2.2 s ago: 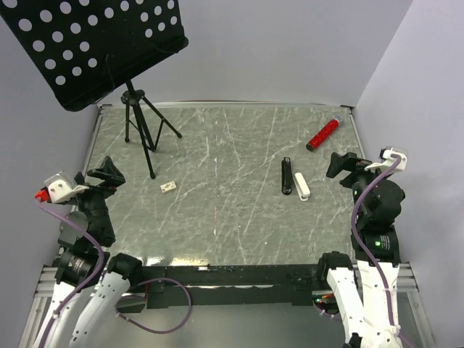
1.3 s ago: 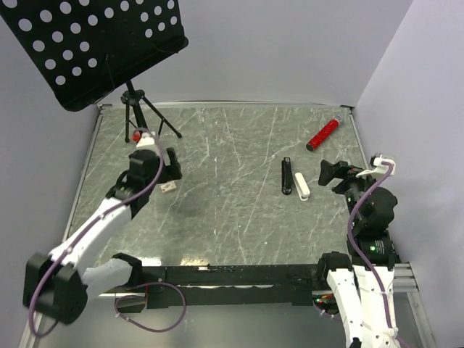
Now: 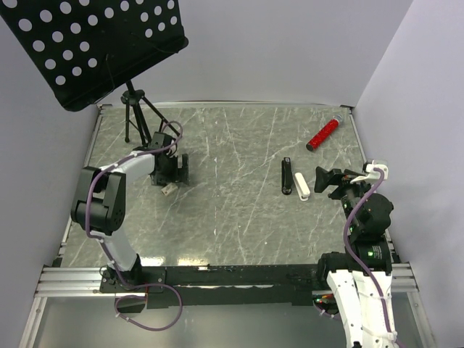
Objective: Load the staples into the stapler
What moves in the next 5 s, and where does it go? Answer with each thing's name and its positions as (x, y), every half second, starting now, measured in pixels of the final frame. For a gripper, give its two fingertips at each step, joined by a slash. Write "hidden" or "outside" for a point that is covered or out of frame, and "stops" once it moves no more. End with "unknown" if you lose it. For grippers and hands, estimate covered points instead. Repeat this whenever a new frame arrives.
small cream staple box: (169, 189) (177, 192) (185, 193) (185, 191) (184, 189) (188, 189) (194, 189) (207, 190) (214, 191) (221, 191) (225, 191)
robot's left gripper: (167, 186)/(188, 184) (169, 195)/(190, 191) (182, 196)/(203, 192) (179, 188)/(200, 184) (175, 187)/(196, 182) (180, 188)/(198, 184) (187, 188)/(201, 185) (200, 191)/(212, 190) (211, 192)/(223, 192) (215, 194)/(226, 194) (217, 194)/(227, 193)
robot's right gripper: (318, 167)/(343, 169) (315, 166)/(340, 168) (311, 167)/(335, 169) (302, 166)/(323, 168) (301, 166)/(323, 169) (300, 167)/(321, 170) (287, 171)/(305, 175) (248, 189)/(263, 193) (240, 194)/(251, 199) (234, 191)/(239, 193) (232, 191)/(235, 192)

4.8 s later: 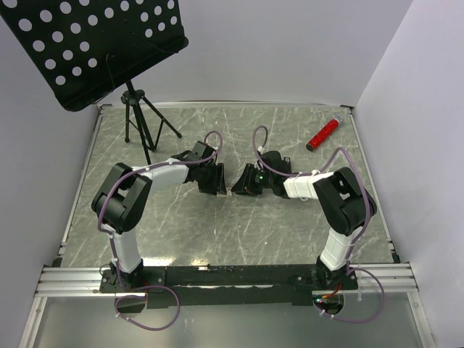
robot's left gripper: (216, 194)/(226, 193) (217, 194)/(227, 193) (218, 194)/(227, 193) (218, 194)/(227, 194) (204, 203)/(220, 204) (210, 203)/(228, 209) (203, 193)/(222, 195) (200, 194)/(219, 196) (200, 194)/(219, 197) (200, 195)/(219, 197) (200, 194)/(216, 192)
robot's right gripper: (232, 190)/(236, 191) (232, 191)/(234, 192) (233, 191)/(233, 191) (234, 189)/(234, 189) (238, 195)/(238, 195) (246, 209)/(248, 209) (236, 189)/(243, 189) (238, 194)/(241, 194) (238, 194)/(239, 194) stops

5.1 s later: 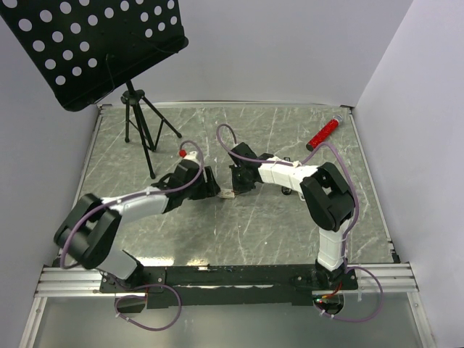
small cream staple box: (227, 194) (227, 194) (227, 195) (229, 197) (231, 200) (232, 200) (232, 200) (232, 201) (228, 202) (223, 202) (218, 202)
robot's left gripper: (205, 192)/(220, 189) (219, 193)/(224, 192) (221, 195)/(223, 194) (221, 198)/(222, 198) (218, 201)/(225, 198) (222, 202)/(227, 200) (225, 201)/(227, 200) (225, 201)/(225, 201) (221, 201)/(221, 201) (216, 204)/(216, 204) (209, 204)/(210, 203)
robot's right gripper: (236, 193)/(236, 193) (235, 193)/(235, 193) (235, 193)/(235, 193) (238, 194)/(238, 194) (240, 198)/(240, 198) (240, 198)/(240, 198) (240, 198)/(240, 198) (242, 198)/(242, 198) (246, 199)/(246, 199) stops

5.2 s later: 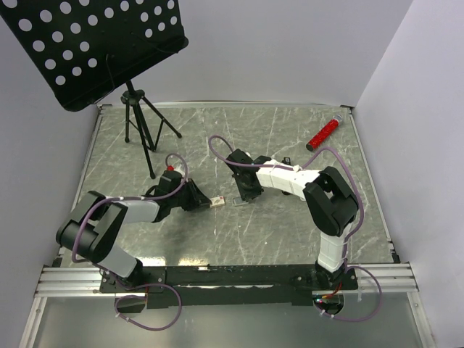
white stapler: (302, 186) (302, 186) (302, 186) (302, 186) (305, 186) (293, 193) (257, 213) (222, 232) stops
robot's left gripper: (208, 202)/(210, 201) (194, 186)/(208, 181) (146, 163)/(171, 161) (142, 171)/(168, 171) (143, 170)/(169, 172) (144, 170)/(170, 172) (149, 169)/(175, 175) (155, 168)/(180, 178) (183, 181)/(201, 196) (223, 208)/(229, 231) (231, 224)/(232, 243)
robot's right gripper: (247, 199)/(252, 197) (252, 181)/(268, 178) (291, 179)/(313, 182) (301, 188)/(318, 193) (301, 192)/(308, 193) (304, 183)/(312, 184) (244, 213)/(249, 208) (228, 238)/(231, 232) (230, 229)/(245, 210) (254, 202)/(274, 190) (255, 203)/(275, 192)

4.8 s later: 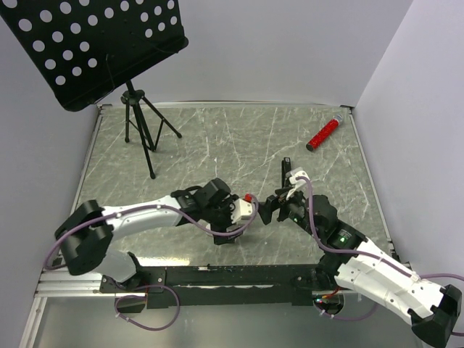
white stapler: (221, 233) (220, 232) (217, 229) (224, 204) (227, 197) (230, 196) (233, 191) (241, 176) (245, 170) (241, 176) (236, 184)
robot's left gripper: (231, 220)/(233, 242) (230, 227)/(230, 242) (229, 225)/(230, 231) (225, 201)/(229, 207) (228, 195)/(232, 201) (234, 196)/(237, 202) (223, 185)/(228, 191) (203, 188)/(208, 191) (191, 187)/(202, 186) (216, 161)/(237, 176) (237, 165)/(252, 185)
robot's right gripper: (254, 203)/(274, 191) (258, 204)/(278, 194) (255, 202)/(276, 195) (238, 196)/(257, 194) (235, 195)/(246, 195) (240, 193)/(245, 194) (248, 184)/(248, 184) (252, 176)/(252, 176) (259, 162)/(259, 163) (251, 168)/(252, 168) (247, 179)/(248, 179)

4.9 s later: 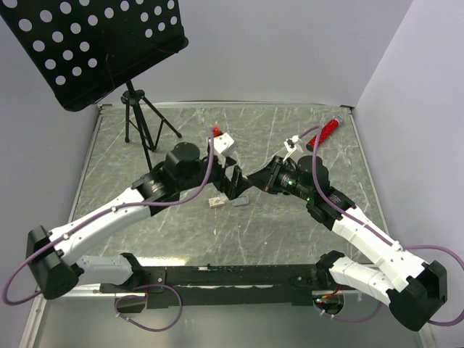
robot's left gripper: (236, 163)/(252, 183) (241, 172)/(251, 189) (244, 180)/(247, 186) (225, 170)/(229, 177) (204, 178)/(209, 183) (205, 176)/(209, 179) (213, 171)/(217, 174) (206, 172)/(210, 176) (189, 163)/(192, 164) (194, 147)/(215, 152) (227, 157)/(241, 173)
robot's right gripper: (247, 178)/(247, 178) (248, 181)/(249, 181) (249, 179)/(249, 179) (256, 167)/(256, 167) (259, 166)/(259, 166) (258, 170)/(259, 170) (261, 172)/(262, 172) (261, 172)/(262, 172) (264, 171)/(264, 172) (266, 173)/(266, 173) (261, 178)/(262, 179)

